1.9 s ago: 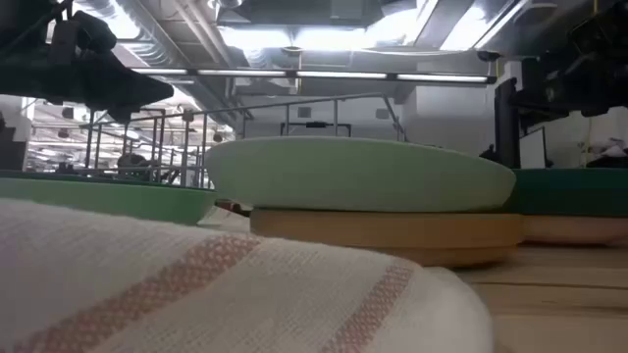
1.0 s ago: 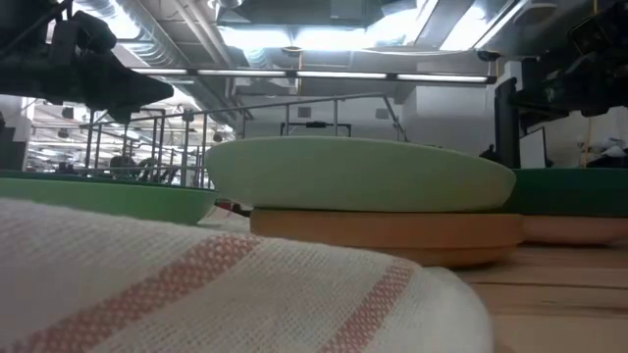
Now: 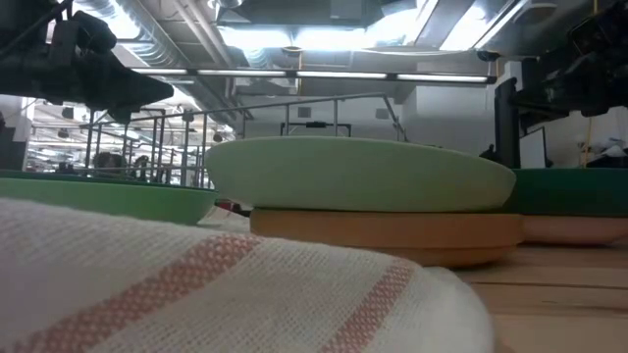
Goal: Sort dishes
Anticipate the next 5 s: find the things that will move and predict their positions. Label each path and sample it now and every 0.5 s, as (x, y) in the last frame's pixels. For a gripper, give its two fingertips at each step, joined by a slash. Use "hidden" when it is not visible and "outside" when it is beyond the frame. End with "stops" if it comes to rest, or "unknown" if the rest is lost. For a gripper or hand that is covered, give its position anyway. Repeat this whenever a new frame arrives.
robot's left gripper: (173, 94)/(173, 93) (173, 94)/(173, 93) (173, 94)/(173, 93) (173, 94)/(173, 92) (173, 94)/(173, 91) (144, 4)/outside outside outside outside outside outside

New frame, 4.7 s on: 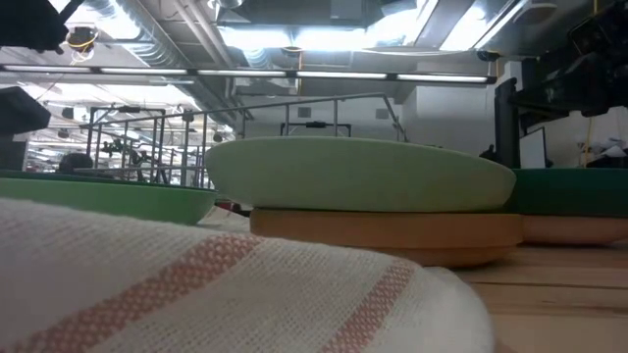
dark green plate: (64, 193) (63, 193) (62, 193) (58, 184) (59, 162) (63, 145) (66, 138) (67, 137) (67, 137) (67, 137) (70, 133)
robot's right gripper: (517, 92)/(512, 95) (517, 92)/(512, 95) (517, 92)/(512, 95) (517, 92)/(512, 95) (522, 84)/(516, 90) (518, 18)/(512, 29) outside outside outside outside/(190, 3) (177, 63)/(173, 68)

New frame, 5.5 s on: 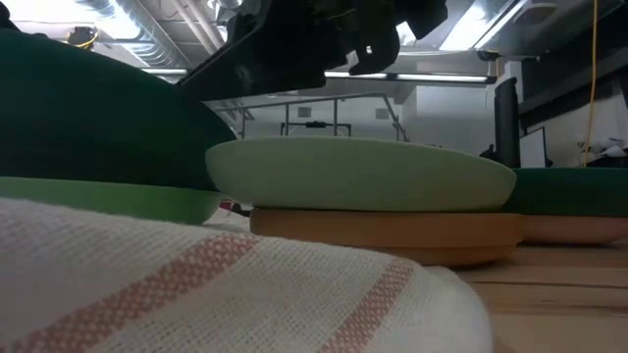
dark green plate: (78, 122) (83, 127) (94, 124) (94, 101) (95, 96) (103, 90) (125, 65) (191, 21) (261, 2) (270, 8) (313, 56)
bright green plate: (73, 206) (83, 206) (100, 205) stops
pale green plate: (360, 176) (379, 179) (424, 175) stops
robot's right gripper: (176, 63)/(171, 68) (170, 116)/(166, 115) (164, 105)/(164, 105) (125, 31)/(125, 32) (121, 18)/(121, 22) outside outside outside outside outside (459, 38)/(459, 40)

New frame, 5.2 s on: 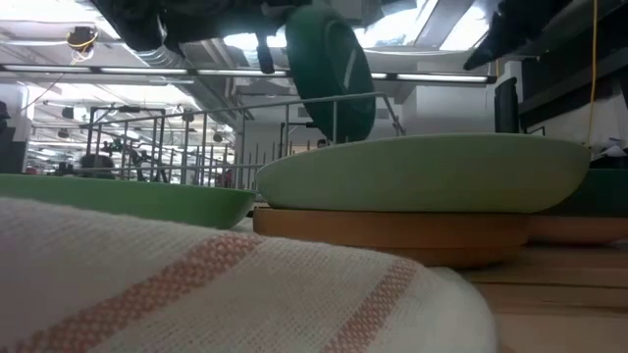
dark green plate: (331, 76) (322, 57) (356, 64) (363, 100) (359, 131) (357, 141) (352, 149) (343, 155) stops
robot's left gripper: outside outside outside (355, 64)/(355, 64) (353, 83)/(353, 83) (350, 102)/(350, 102) (347, 110)/(350, 104) (337, 120)/(344, 108) (333, 124)/(339, 112) (323, 125)/(328, 112) (312, 121)/(314, 107)
robot's right gripper: (468, 60)/(468, 61) (466, 79)/(467, 80) (457, 69)/(459, 70) (457, 68)/(459, 69) (457, 68)/(459, 69) (456, 67)/(458, 68) (456, 67)/(458, 69) (457, 68)/(459, 70) (461, 73)/(463, 74) stops

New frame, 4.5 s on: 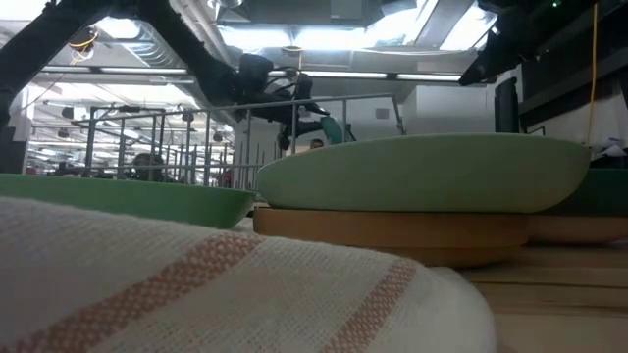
robot's left gripper: (323, 125)/(328, 112) (312, 121)/(314, 107) (312, 48)/(307, 31) outside outside outside outside outside (20, 176)/outside (18, 243)/outside outside
robot's right gripper: (462, 74)/(463, 75) (462, 74)/(463, 76) (466, 66)/(464, 72) (469, 73)/(466, 81) (487, 50)/(483, 62) outside/(495, 12) (514, 42)/(503, 57) (512, 77)/(502, 88) stops

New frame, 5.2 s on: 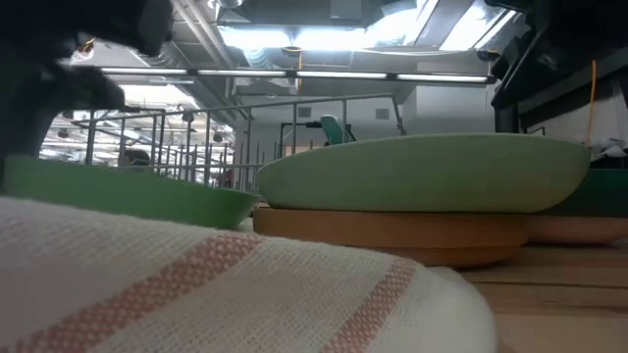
bright green plate: (101, 196) (115, 130) (162, 49) (229, 14) (268, 30) (289, 81) (311, 115) (317, 118) (322, 118) (319, 140) (322, 154)
robot's left gripper: outside outside outside outside outside (292, 31)/(292, 31) (305, 67)/(305, 67) (314, 71)/(314, 71) (320, 70)/(320, 70) (322, 96)/(322, 96) (324, 116)/(324, 115)
robot's right gripper: (507, 76)/(497, 88) (490, 35)/(480, 50) outside outside (475, 6)/(476, 10) (464, 42)/(468, 44) (463, 46)/(468, 47) stops

